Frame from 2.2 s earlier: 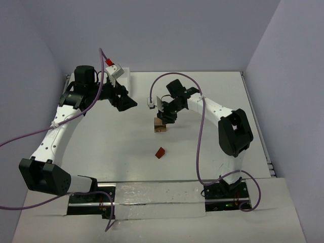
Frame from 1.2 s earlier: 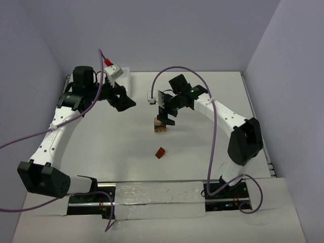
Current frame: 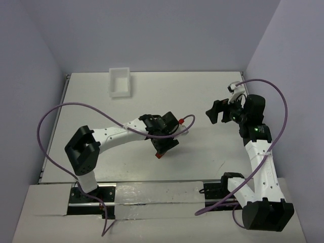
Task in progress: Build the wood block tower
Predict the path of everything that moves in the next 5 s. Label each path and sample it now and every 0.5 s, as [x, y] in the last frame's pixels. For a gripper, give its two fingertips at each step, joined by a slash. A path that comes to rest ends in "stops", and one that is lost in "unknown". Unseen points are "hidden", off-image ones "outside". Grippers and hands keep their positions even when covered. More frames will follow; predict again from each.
red triangular wood block: [160, 153] [160, 153] [160, 153] [164, 150] [168, 146] [164, 129] [159, 114] [159, 112] [159, 112] [159, 111] [161, 107]
robot's left gripper: [158, 145]/[163, 154] [160, 148]/[164, 156] [160, 149]/[165, 155] [160, 148]/[163, 153] [163, 149]/[166, 153] [153, 102]/[155, 107] [156, 110]/[158, 115] [156, 109]/[158, 113] [155, 107]/[157, 111] [155, 107]/[156, 112] [143, 98]/[152, 108]
robot's right gripper: [206, 112]/[222, 106] [208, 110]/[222, 106] [207, 110]/[221, 105] [206, 110]/[221, 106] [206, 110]/[219, 105] [197, 104]/[203, 95] [178, 103]/[172, 90] [164, 110]/[158, 100] [162, 114]/[157, 106] [161, 112]/[158, 108] [164, 111]/[161, 107]

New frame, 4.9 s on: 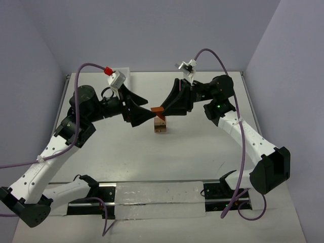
red triangular wood block: [159, 112] [168, 103] [168, 113] [162, 116] [161, 117] stops
robot's left gripper: [148, 101]/[155, 112] [120, 93]/[132, 94] [116, 104]/[128, 104] [118, 106]/[128, 106] stops
robot's right gripper: [162, 113]/[159, 109] [167, 98]/[167, 93] [168, 118]/[168, 112] [163, 119]/[162, 113] [162, 120]/[160, 114] stops

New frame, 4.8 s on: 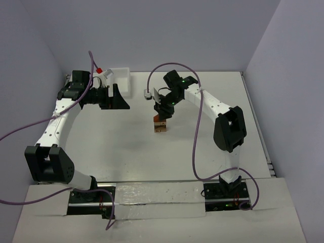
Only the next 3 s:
robot's left gripper: [120, 108]/[130, 107] [120, 107]/[130, 107] [120, 107]/[129, 107] [120, 107]/[130, 107] [120, 107]/[129, 107] [120, 107]/[129, 107] [103, 98]/[113, 97]
robot's right gripper: [159, 120]/[159, 115] [160, 121]/[160, 116] [160, 121]/[160, 116] [160, 121]/[160, 116] [160, 123]/[160, 114] [160, 124]/[160, 109] [175, 100]/[183, 83]

